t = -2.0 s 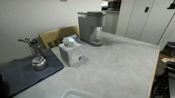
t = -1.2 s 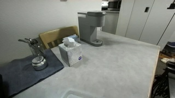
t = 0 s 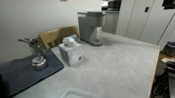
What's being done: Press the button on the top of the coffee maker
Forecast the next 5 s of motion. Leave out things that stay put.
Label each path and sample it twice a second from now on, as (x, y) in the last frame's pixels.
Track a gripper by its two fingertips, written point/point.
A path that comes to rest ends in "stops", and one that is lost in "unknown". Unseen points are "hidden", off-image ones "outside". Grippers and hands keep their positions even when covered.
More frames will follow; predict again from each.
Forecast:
black robot gripper: (164, 6)/(167, 9) (153, 3)/(157, 6) (150, 2)/(155, 5) (146, 2)/(151, 5) (139, 3)/(145, 5) (129, 4)/(135, 6) (119, 1)/(125, 3) (113, 0)/(120, 2) outside outside (105, 3)/(112, 2)

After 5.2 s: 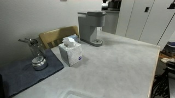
black robot gripper: (105, 3)/(112, 2) (100, 3)/(107, 3) (97, 3)/(105, 2) (98, 3)/(105, 2) (97, 5)/(105, 4) (97, 7)/(104, 7) (96, 7)/(103, 7) (95, 5)/(101, 6) (97, 7)/(99, 8) (100, 8)/(100, 8) (100, 9)/(101, 9)

